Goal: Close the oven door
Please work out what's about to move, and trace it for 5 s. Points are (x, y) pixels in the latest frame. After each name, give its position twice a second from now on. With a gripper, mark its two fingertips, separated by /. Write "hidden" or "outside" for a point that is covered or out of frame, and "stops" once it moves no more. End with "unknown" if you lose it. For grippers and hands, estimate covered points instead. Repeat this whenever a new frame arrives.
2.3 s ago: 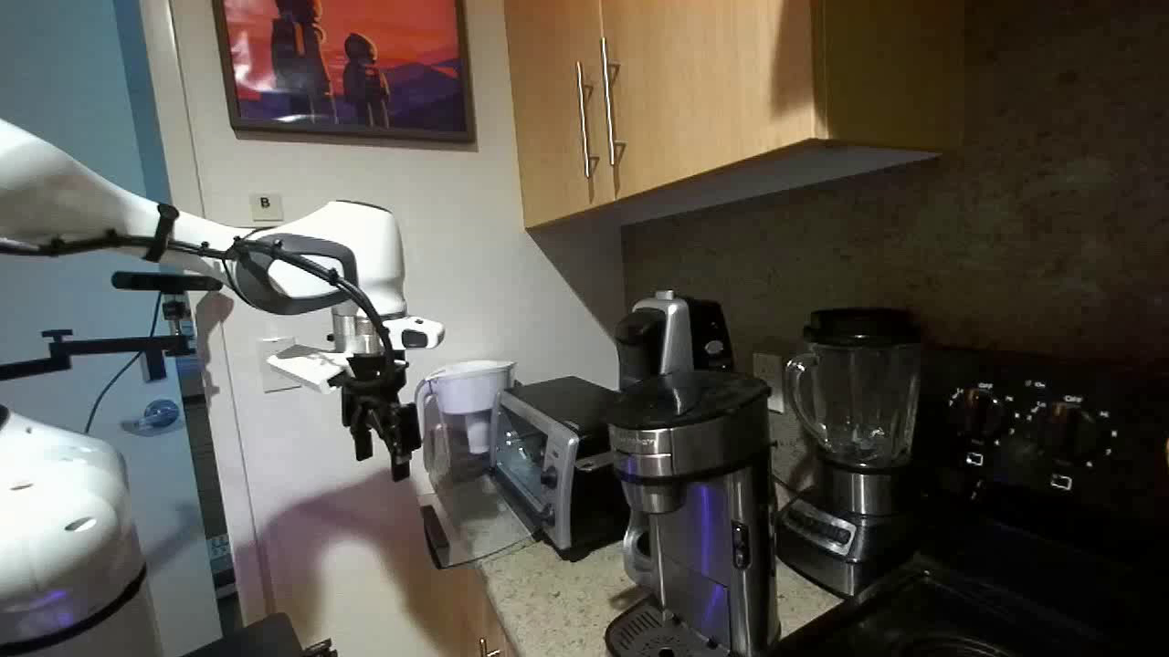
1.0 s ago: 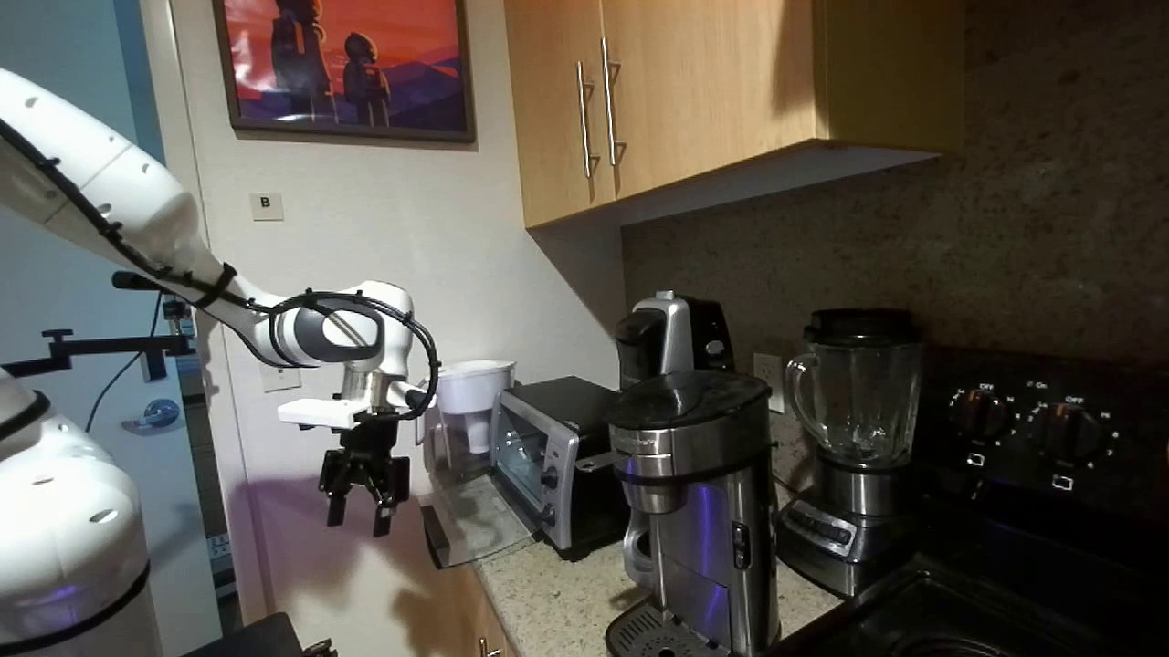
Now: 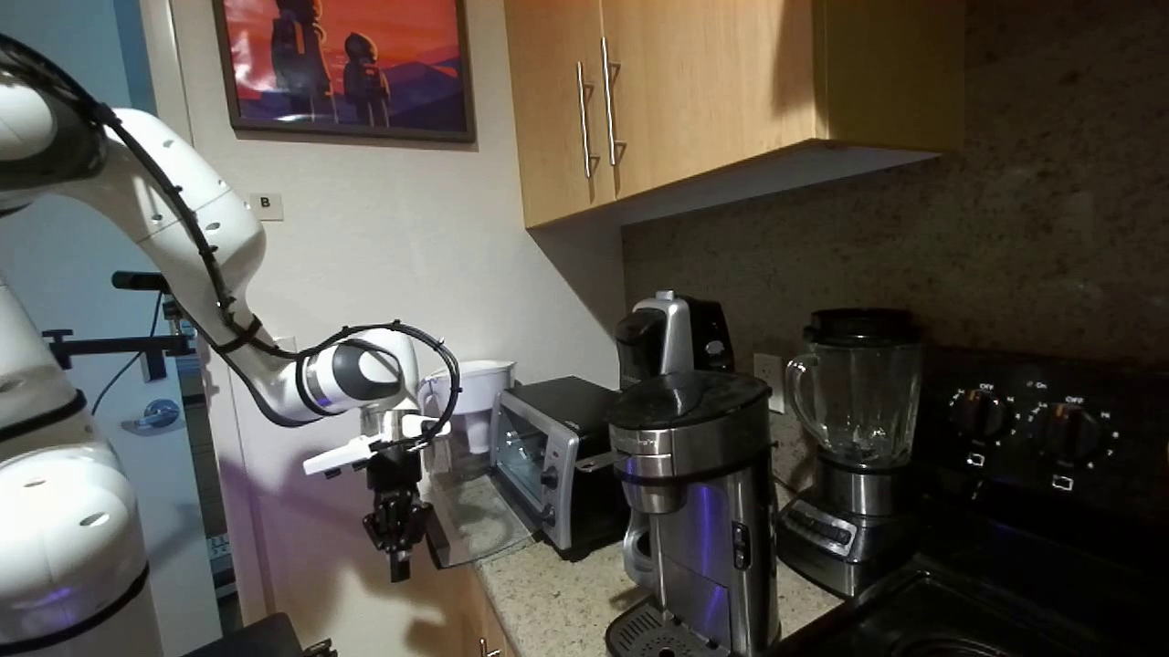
glass toaster oven door: (477, 520) (477, 520) (477, 520) (477, 520) (477, 520) (477, 520) (477, 520) (477, 520) (476, 514) (475, 505) (476, 494)
gripper: (403, 579)/(402, 579) (414, 583)/(413, 583) (417, 592)/(417, 592) (435, 589)/(434, 589) (436, 591)/(435, 591) (428, 588)/(427, 588) (440, 577)/(439, 578) (441, 576)/(440, 576) (440, 565)/(440, 566) (443, 541)/(442, 542) (450, 517)/(449, 517)

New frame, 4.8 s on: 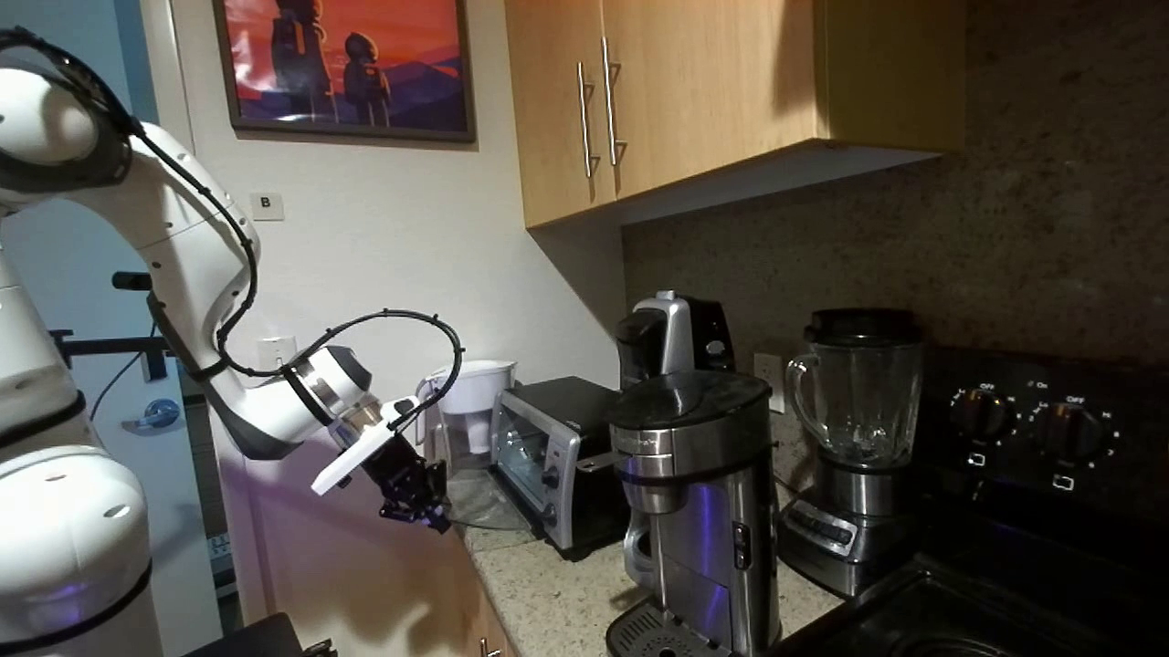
glass toaster oven door: (475, 498) (479, 488) (484, 480) (488, 474) (492, 470) (496, 468) (500, 467) (502, 465) (505, 464) (511, 461) (517, 460)
gripper: (446, 528)/(445, 529) (459, 498)/(458, 498) (472, 479)/(472, 479) (483, 470)/(482, 470) (489, 452)/(488, 453) (493, 450)/(492, 450) (504, 450)/(504, 450) (505, 451)/(504, 451) (504, 451)/(503, 451) (514, 438)/(513, 438) (521, 441)/(521, 441)

